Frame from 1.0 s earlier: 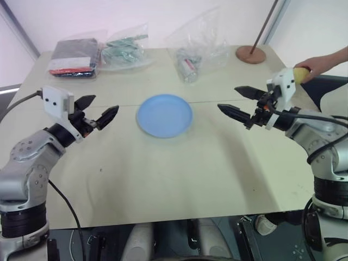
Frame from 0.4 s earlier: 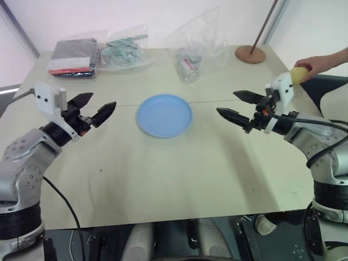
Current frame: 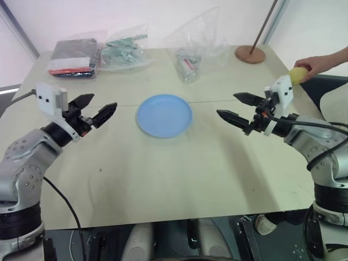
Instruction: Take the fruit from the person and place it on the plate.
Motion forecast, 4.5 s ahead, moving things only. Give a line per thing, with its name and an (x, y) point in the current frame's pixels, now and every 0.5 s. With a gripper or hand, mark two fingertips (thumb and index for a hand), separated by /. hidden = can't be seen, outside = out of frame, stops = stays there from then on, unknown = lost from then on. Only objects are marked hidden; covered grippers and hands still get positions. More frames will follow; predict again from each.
yellow fruit: (296, 76) (284, 67) (188, 28) (179, 30) (179, 32) (182, 33) (179, 32) (178, 35) (156, 105) (152, 115)
left gripper: (95, 95)/(117, 103) (95, 95)/(118, 103) (96, 95)/(119, 103) (102, 94)/(125, 103) (104, 94)/(126, 103) (103, 95)/(125, 104) (103, 95)/(126, 103) (103, 95)/(126, 103) (101, 101)/(123, 110) (104, 113)/(125, 125)
right gripper: (216, 111)/(233, 95) (216, 110)/(233, 94) (214, 107)/(232, 92) (192, 76)/(211, 67) (177, 56)/(198, 52) (165, 42)/(186, 39) (165, 41)/(182, 38) (165, 47)/(181, 42) (149, 115)/(162, 101) (151, 126)/(164, 109)
hand on the left: (300, 82)/(294, 68) (292, 70)/(283, 57) (202, 29)/(174, 19) (194, 30)/(163, 20) (196, 32)/(164, 22) (199, 34)/(166, 24) (196, 33)/(163, 22) (281, 40)/(268, 36) outside outside

